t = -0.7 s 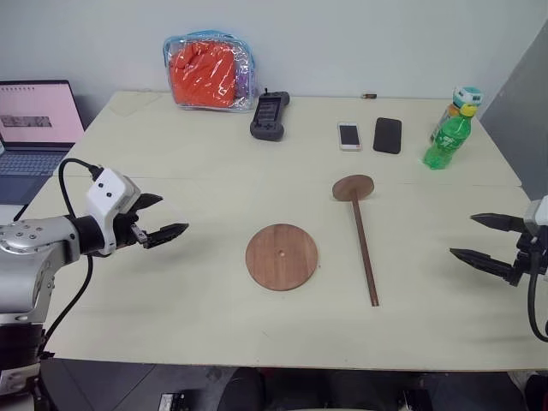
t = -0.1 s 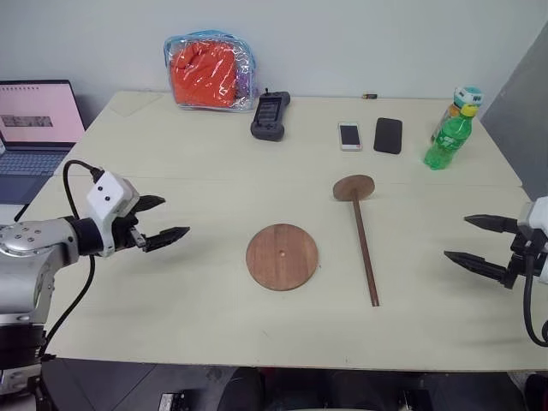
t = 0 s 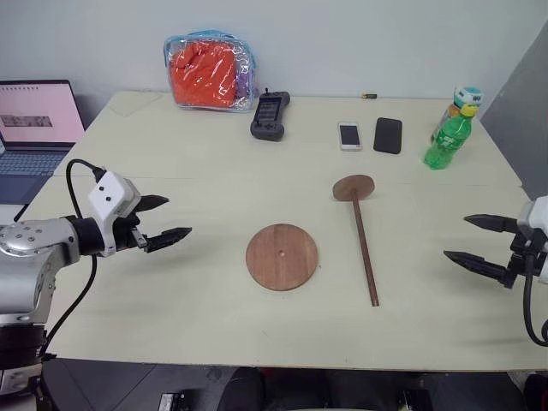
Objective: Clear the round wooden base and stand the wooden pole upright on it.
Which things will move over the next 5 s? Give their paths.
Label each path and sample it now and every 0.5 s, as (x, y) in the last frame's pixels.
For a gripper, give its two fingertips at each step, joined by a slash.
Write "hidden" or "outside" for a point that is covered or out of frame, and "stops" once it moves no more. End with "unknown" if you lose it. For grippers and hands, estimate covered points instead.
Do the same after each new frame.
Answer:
wooden pole with round top: (360, 228) (360, 228) (360, 228) (362, 227) (365, 226) (333, 146) (292, 110) (258, 160) (259, 177) (257, 184) (257, 187)
left gripper: (170, 200)/(193, 229) (225, 207)/(239, 242) (280, 214)/(285, 256) (293, 220)/(296, 263) (291, 223)/(295, 265) (251, 219)/(260, 260) (223, 226)/(233, 266) (224, 243)/(232, 284) (221, 244)/(228, 284) (217, 247)/(223, 288) (216, 249)/(222, 289)
right gripper: (463, 218)/(444, 252) (411, 215)/(398, 234) (359, 212)/(353, 216) (350, 213)/(346, 215) (354, 215)/(350, 219) (317, 146)/(311, 152) (276, 118)/(267, 124) (250, 167)/(240, 172) (250, 183)/(241, 189) (247, 190)/(239, 196) (248, 193)/(240, 199)

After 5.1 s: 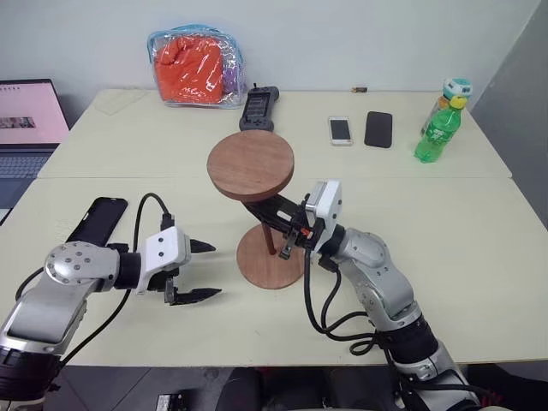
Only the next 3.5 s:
wooden pole with round top: (258, 187) (259, 187) (261, 189) (262, 189) (267, 188) (275, 189) stops
left gripper: (216, 249)/(222, 289) (220, 246)/(226, 286) (222, 244)/(228, 285) (224, 243)/(230, 284) (225, 243)/(231, 284) (226, 243)/(232, 284) (228, 241)/(234, 282) (229, 239)/(237, 279)
right gripper: (248, 193)/(241, 199) (250, 192)/(241, 199) (252, 196)/(244, 202) (252, 196)/(244, 202) (256, 192)/(249, 198) (265, 193)/(258, 199) (272, 202)/(258, 221) (278, 211)/(259, 243)

